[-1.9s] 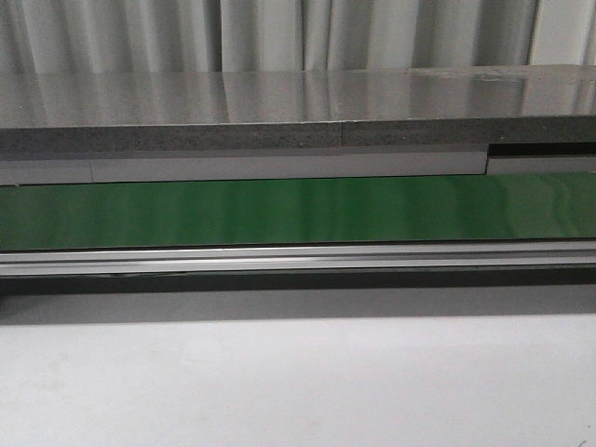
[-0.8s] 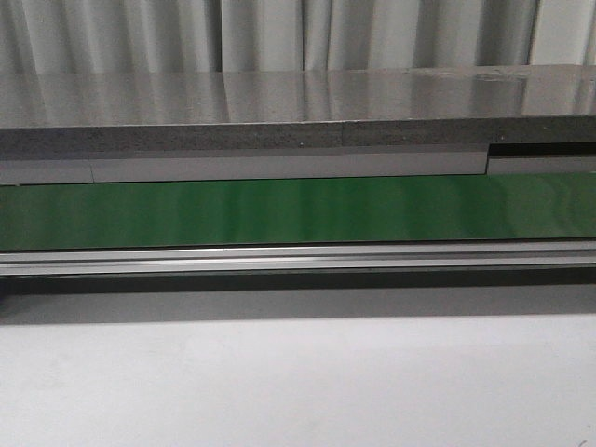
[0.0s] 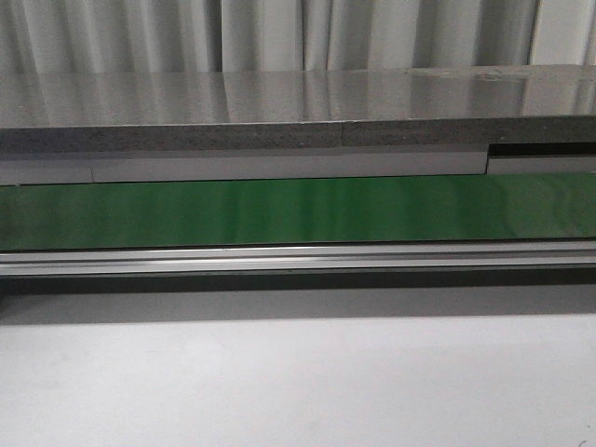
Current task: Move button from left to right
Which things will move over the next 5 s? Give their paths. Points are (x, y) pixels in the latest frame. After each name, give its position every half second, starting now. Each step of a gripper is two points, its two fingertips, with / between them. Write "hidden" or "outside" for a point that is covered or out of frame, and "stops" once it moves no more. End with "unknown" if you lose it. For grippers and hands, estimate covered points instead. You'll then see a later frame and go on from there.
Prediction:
yellow push button with black body: hidden hidden hidden (2, 197) (29, 201) (72, 201) (117, 200) (162, 199) (203, 198) (242, 197) (282, 196)

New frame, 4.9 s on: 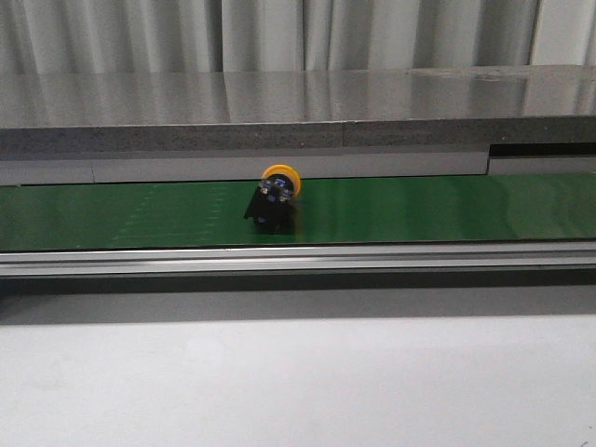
yellow push button with black body: (274, 197) (313, 195) (352, 194) (394, 193) (432, 193) (440, 193) (467, 175) (559, 99) hidden hidden hidden
robot's right gripper: outside outside (574, 67)/outside (427, 135)/(498, 147) (409, 180)/(476, 191) (428, 185)/(458, 190) (441, 176)/(472, 181) (580, 83)/outside outside outside outside

